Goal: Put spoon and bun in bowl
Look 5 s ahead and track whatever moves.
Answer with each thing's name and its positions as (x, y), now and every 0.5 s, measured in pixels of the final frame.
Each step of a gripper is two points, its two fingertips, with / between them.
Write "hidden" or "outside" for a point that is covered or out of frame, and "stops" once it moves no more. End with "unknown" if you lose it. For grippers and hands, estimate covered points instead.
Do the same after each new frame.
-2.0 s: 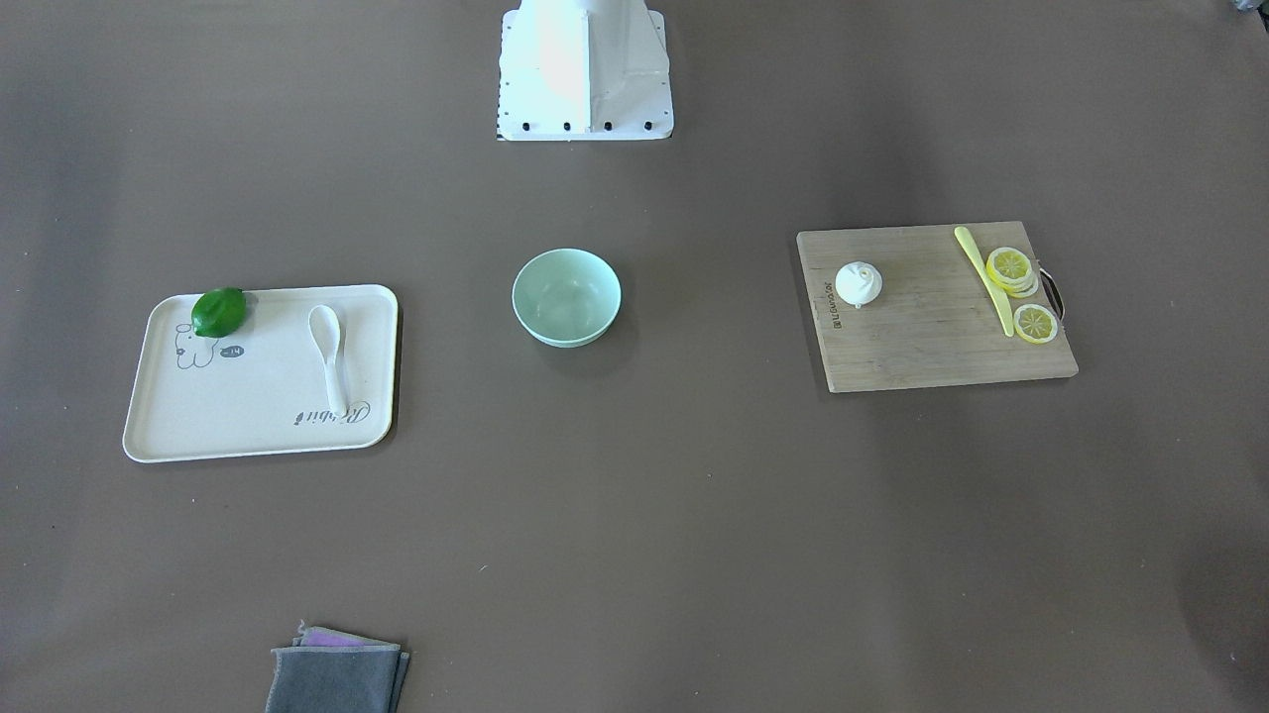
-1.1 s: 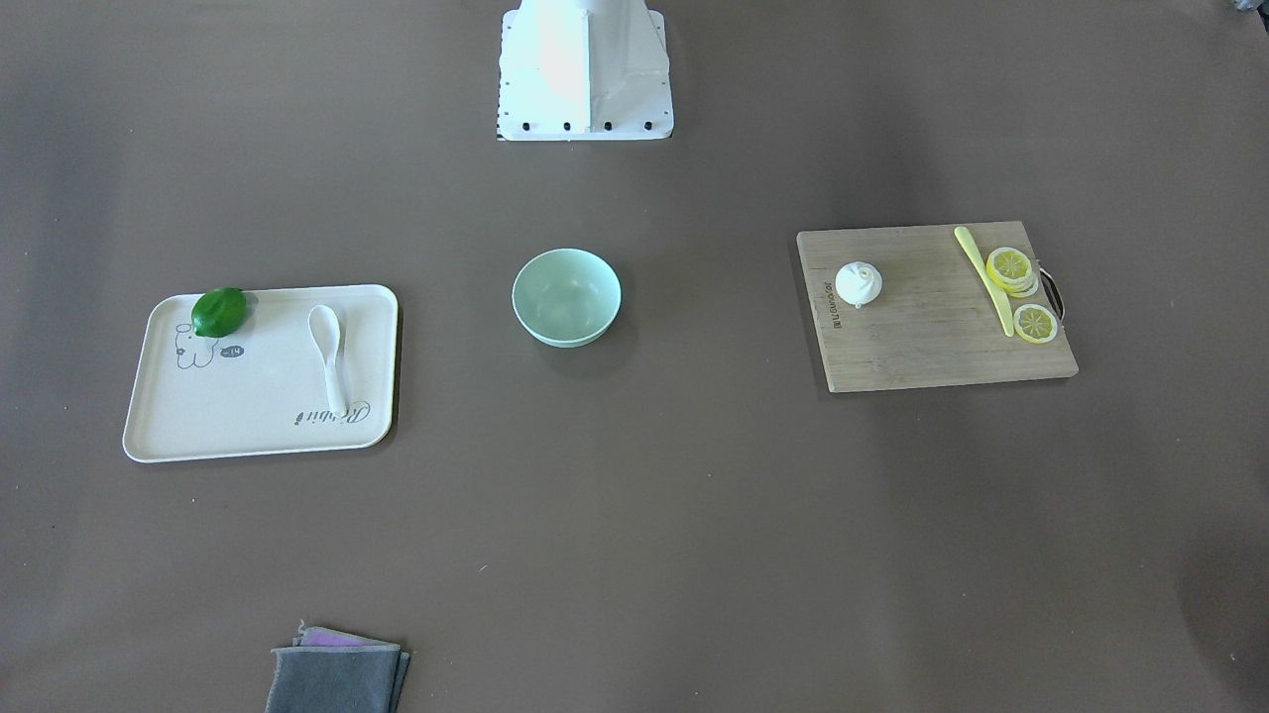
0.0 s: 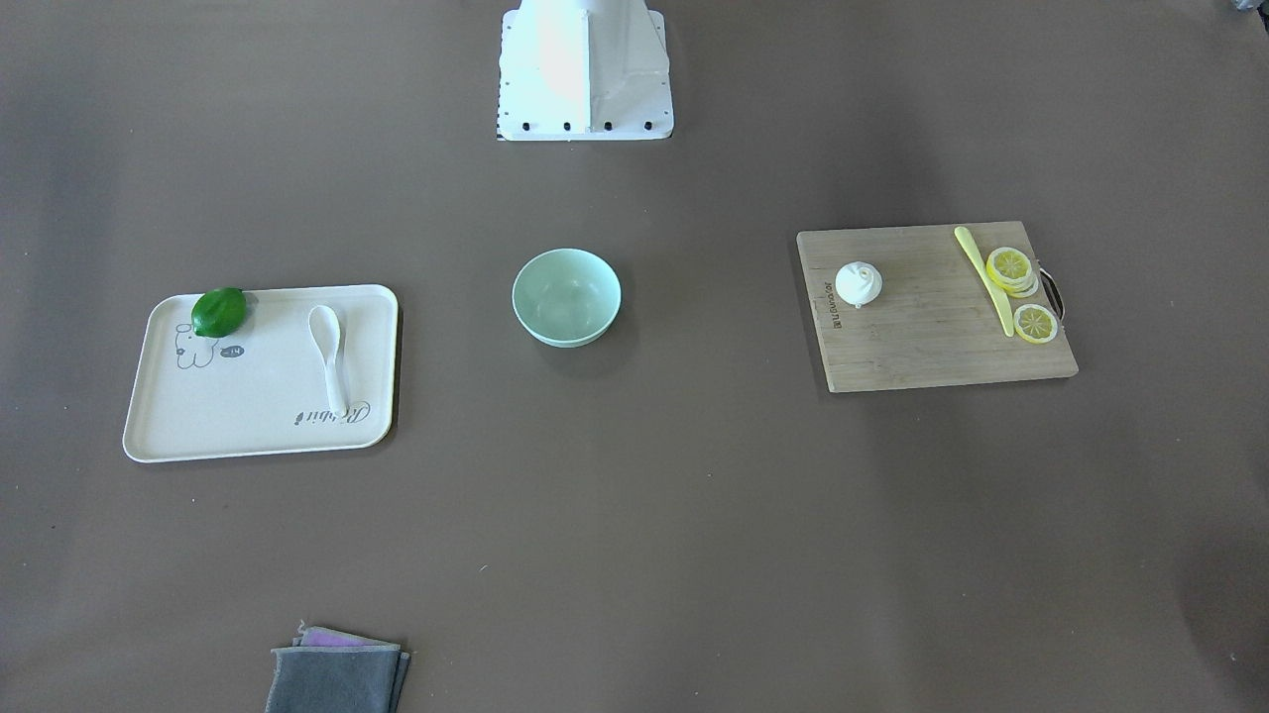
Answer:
white bun: (859, 283) (859, 283) (859, 283) (859, 283) (859, 283) (859, 283) (859, 283) (859, 283) (852, 281) (770, 285) (677, 289)
robot's left gripper: outside outside (1260, 310)/(1181, 285) (1119, 357)/(1040, 330) (943, 331)/(874, 307) (897, 301)/(834, 278) (887, 290)/(827, 267) (886, 291)/(829, 271) (861, 287)/(846, 282) (821, 290)/(809, 285) (706, 296)/(697, 293)
robot's right gripper: outside outside outside outside (84, 325)/outside (149, 342)/(65, 364) (169, 348)/(87, 370) (181, 358)/(99, 379) (185, 359)/(104, 381) (197, 362)/(117, 383) (231, 388)/(151, 409)

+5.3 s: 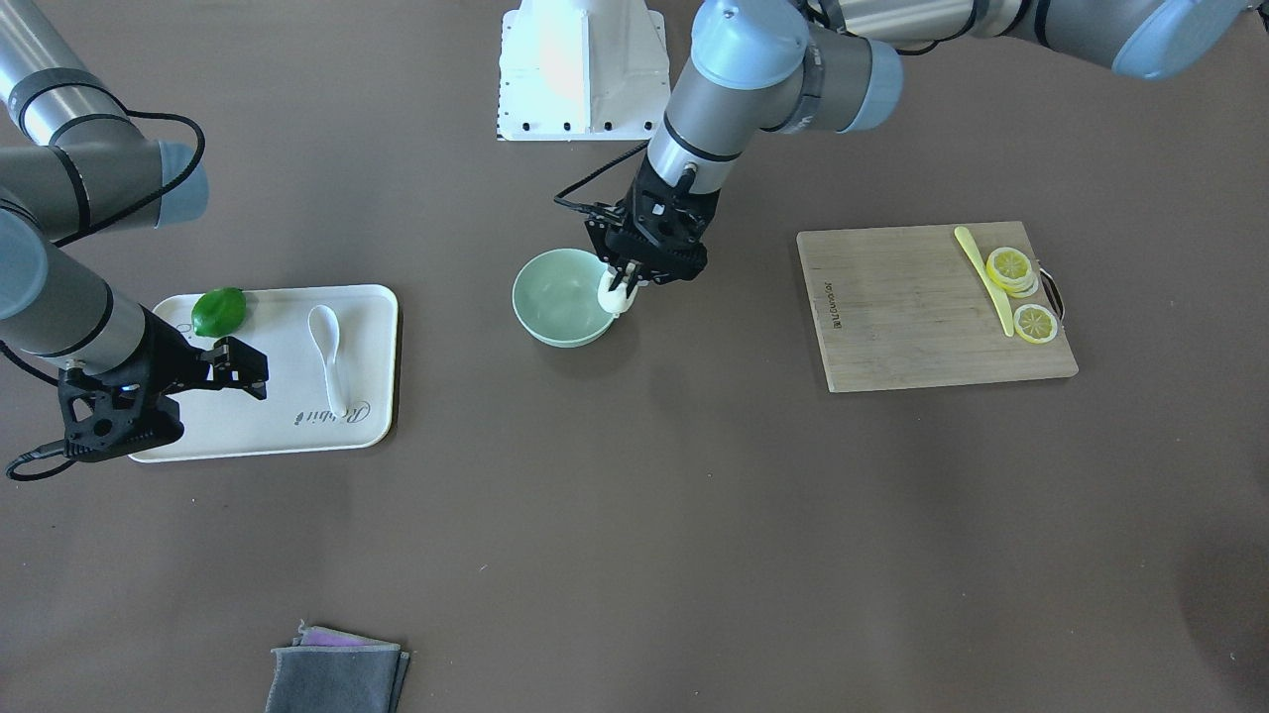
white bun: (617, 291) (603, 291) (590, 291) (576, 291) stops
white spoon: (329, 353) (329, 353) (329, 353) (329, 353) (329, 353) (329, 353) (346, 361) (363, 370) (380, 379) (495, 350) (535, 336)
robot's left gripper: (620, 292)/(611, 288) (577, 297)/(566, 293) (591, 319)/(545, 302) (605, 325)/(534, 299) (613, 335)/(541, 309) (619, 338)/(547, 313) (625, 341)/(554, 316) (629, 347)/(557, 321) (722, 387)/(648, 356) (921, 417)/(844, 376) (1000, 433)/(918, 391)
robot's right gripper: (263, 394)/(183, 414) (310, 386)/(233, 404) (341, 368)/(266, 386) (369, 357)/(297, 375) (364, 357)/(299, 372) (358, 363)/(305, 375) (340, 374)/(321, 378) (338, 380)/(325, 383) (382, 387)/(368, 391) (509, 368)/(495, 370) (569, 325)/(557, 327)

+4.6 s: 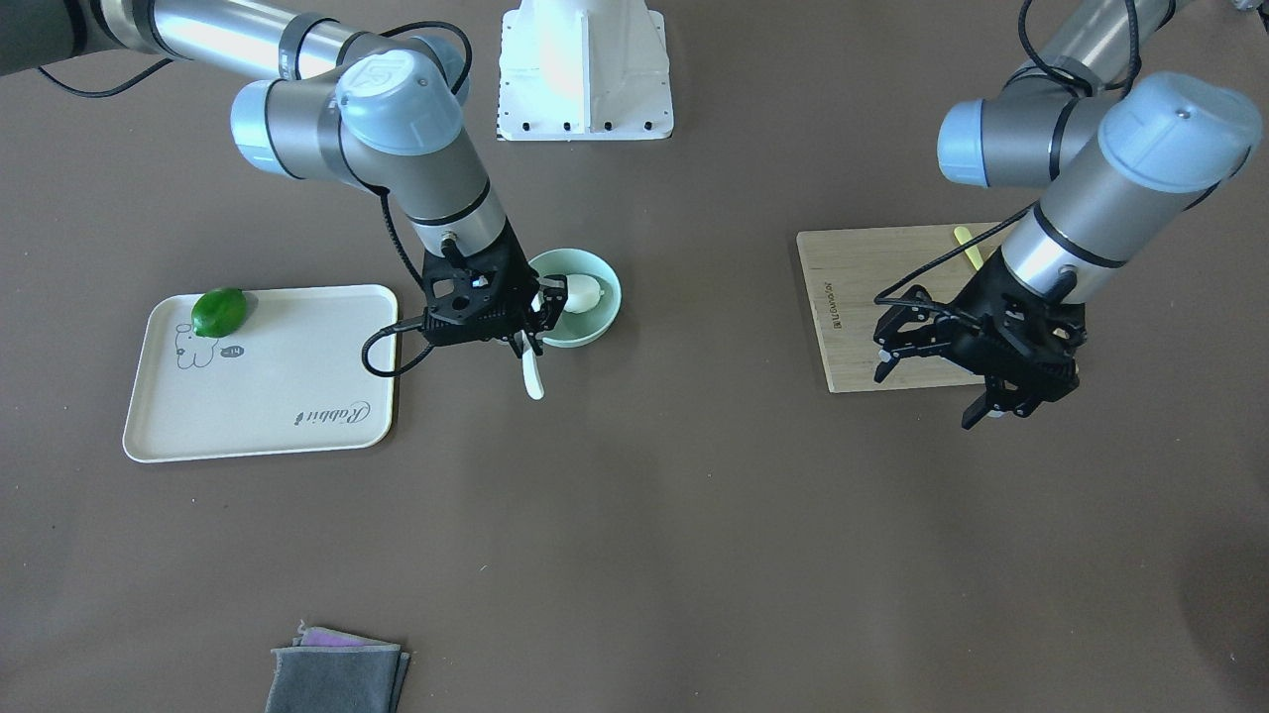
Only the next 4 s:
white spoon: (527, 341) (538, 335) (549, 329) stops
robot's left gripper: (958, 421)/(878, 378) (1003, 435)/(921, 393) (1013, 437)/(930, 395) (1113, 447)/(1021, 412) outside/(1250, 405) outside outside outside outside
robot's right gripper: (536, 355)/(523, 357) (569, 323)/(556, 325) (560, 325)/(511, 332) (412, 311)/(325, 332) (83, 349)/outside outside outside stops

